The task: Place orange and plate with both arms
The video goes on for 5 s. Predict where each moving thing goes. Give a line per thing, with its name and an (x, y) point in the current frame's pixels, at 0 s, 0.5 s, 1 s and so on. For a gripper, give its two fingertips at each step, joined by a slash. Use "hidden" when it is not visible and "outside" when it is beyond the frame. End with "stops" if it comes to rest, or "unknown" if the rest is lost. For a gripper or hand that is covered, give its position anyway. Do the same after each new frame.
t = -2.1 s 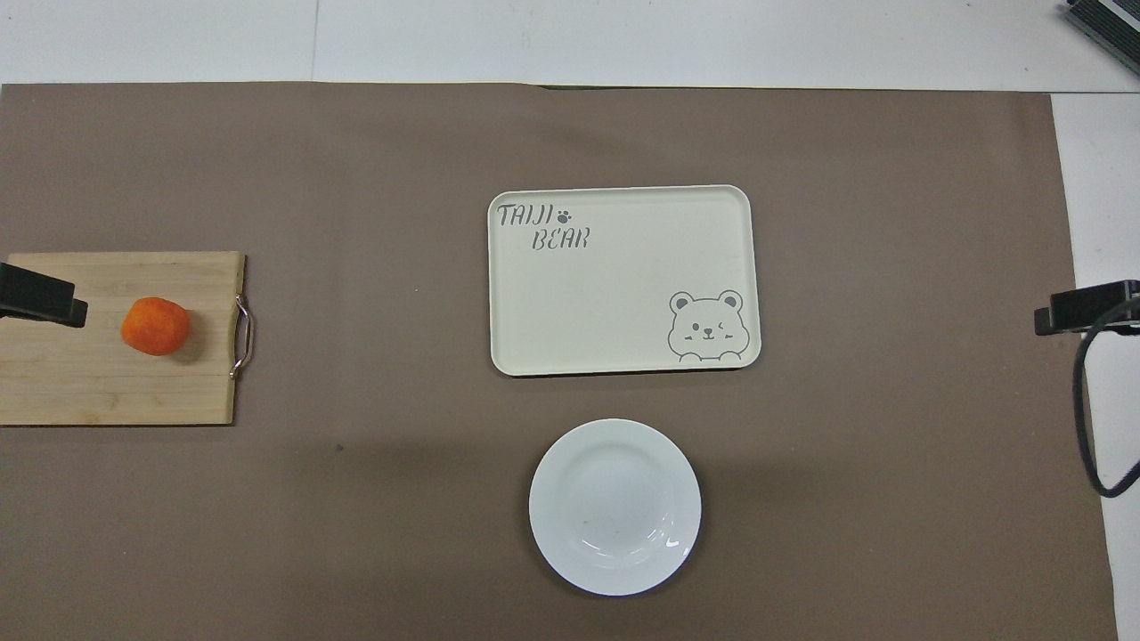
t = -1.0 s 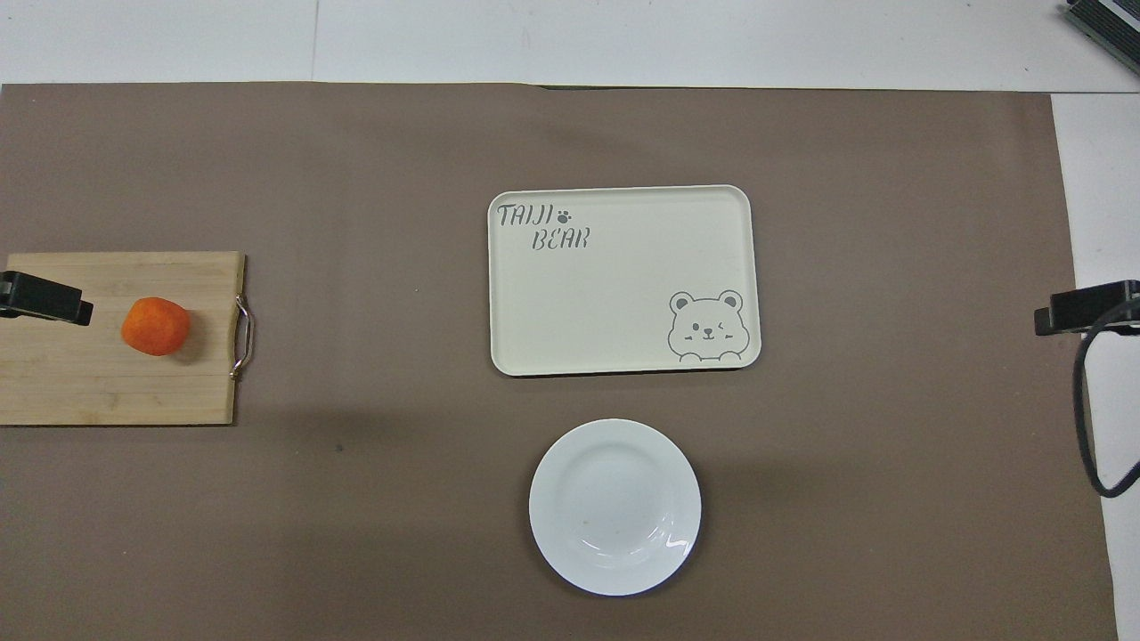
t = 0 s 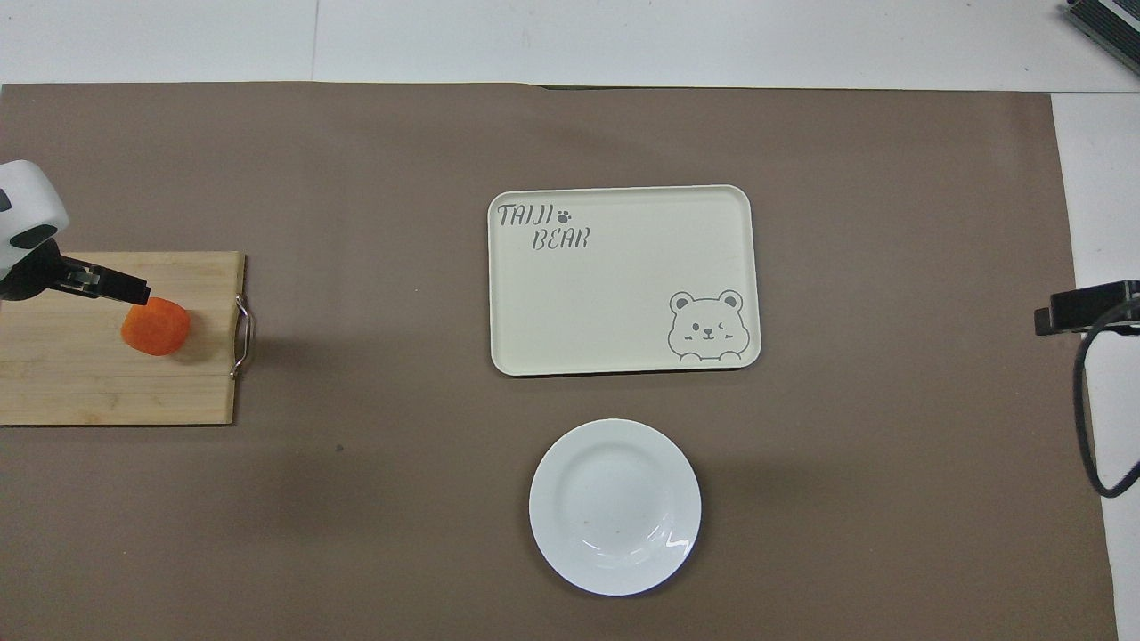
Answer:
orange: (155, 326) (155, 326) (155, 326) (152, 323) (109, 294) (75, 285) (78, 292) (254, 328) (429, 394) hidden hidden
robot's left gripper: (139, 293)/(64, 278) (157, 315)/(90, 304) (189, 328)/(127, 320) (187, 329)/(135, 320) (149, 295)/(89, 289) (121, 280)/(45, 286) (127, 288)/(46, 293) (297, 321)/(223, 321) (460, 380)/(390, 381) (568, 436)/(506, 441) (649, 488)/(593, 496)

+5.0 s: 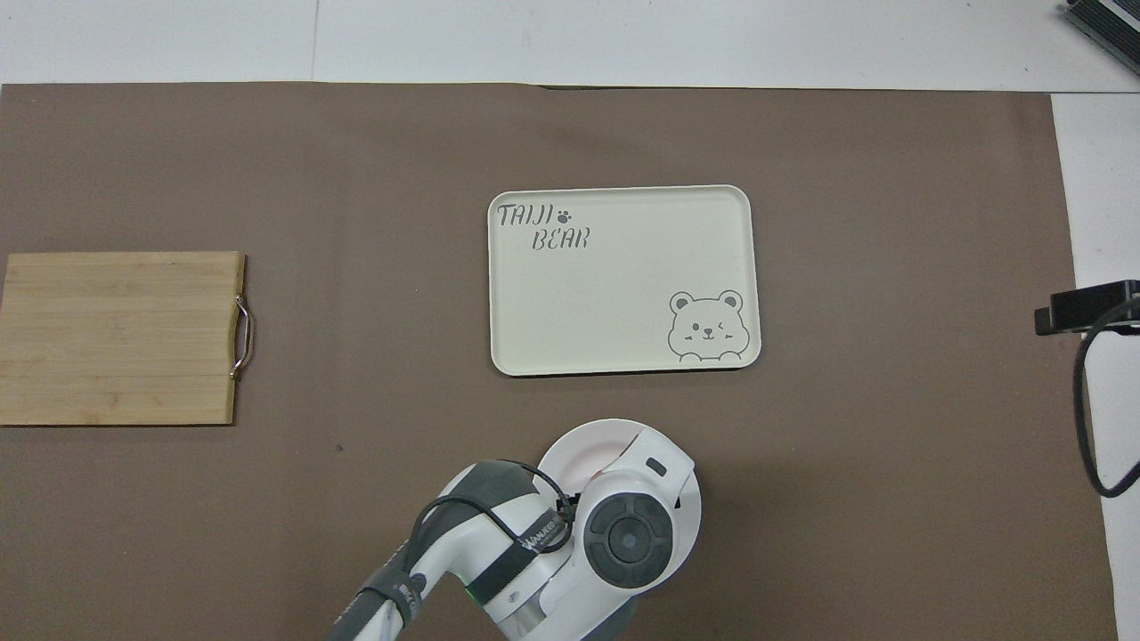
orange: hidden (627, 520) (647, 508) stops
robot's left gripper: (646, 487)/(591, 494) (645, 446)/(579, 464) (525, 320)/(451, 346) (367, 253)/(286, 269) (204, 250)/(119, 254) (95, 270)/(10, 275) (98, 285)/(2, 296) (90, 302)/outside (92, 319)/outside stops
robot's right gripper: outside/(1045, 322) outside/(1045, 322) outside/(1045, 322) outside/(1047, 322) (1052, 360)/(967, 361) (871, 416)/(814, 415) (790, 472)/(753, 472) (753, 509)/(727, 510) (716, 514)/(691, 509) (699, 515)/(682, 510) (694, 514)/(681, 511)

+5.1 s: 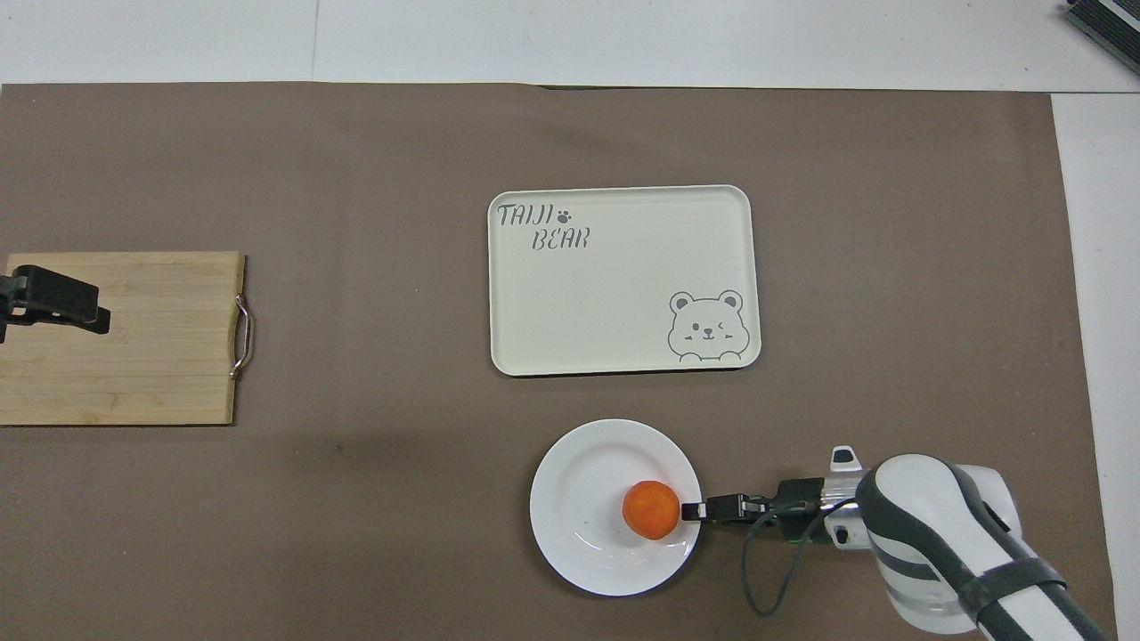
orange: (650, 509) (647, 494) (639, 468) (630, 393) (637, 287) (647, 246) (640, 260) (646, 272) stops
white plate: (615, 507) (611, 501) (608, 467) (600, 390) (605, 283) (615, 241) (611, 255) (616, 267) stops
robot's right gripper: (692, 514)/(682, 511) (685, 510)/(684, 510) (683, 479)/(682, 479) (681, 407)/(680, 406) (689, 298)/(688, 296) (687, 263)/(687, 261) (679, 275)/(678, 274) (693, 282)/(683, 274) (758, 263)/(728, 245) (874, 265)/(819, 251) (997, 306)/(921, 299)

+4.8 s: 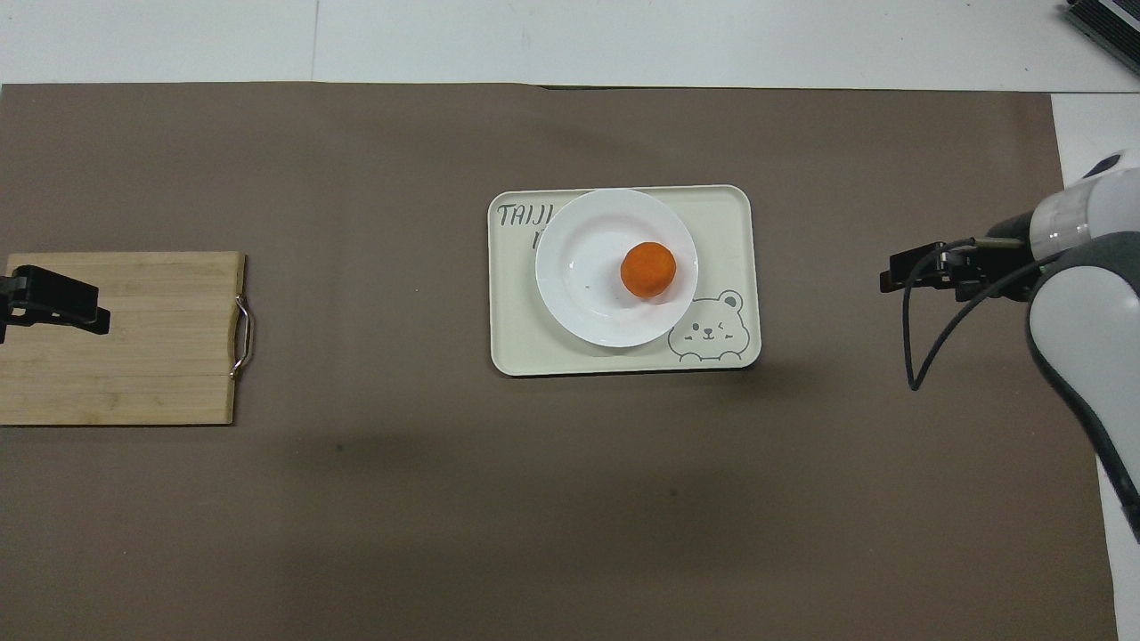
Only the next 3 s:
robot's right gripper: (958, 292)/(887, 283) (1057, 322)/(975, 313) outside/(1048, 309) outside/(1088, 339) outside/(1069, 338) stops

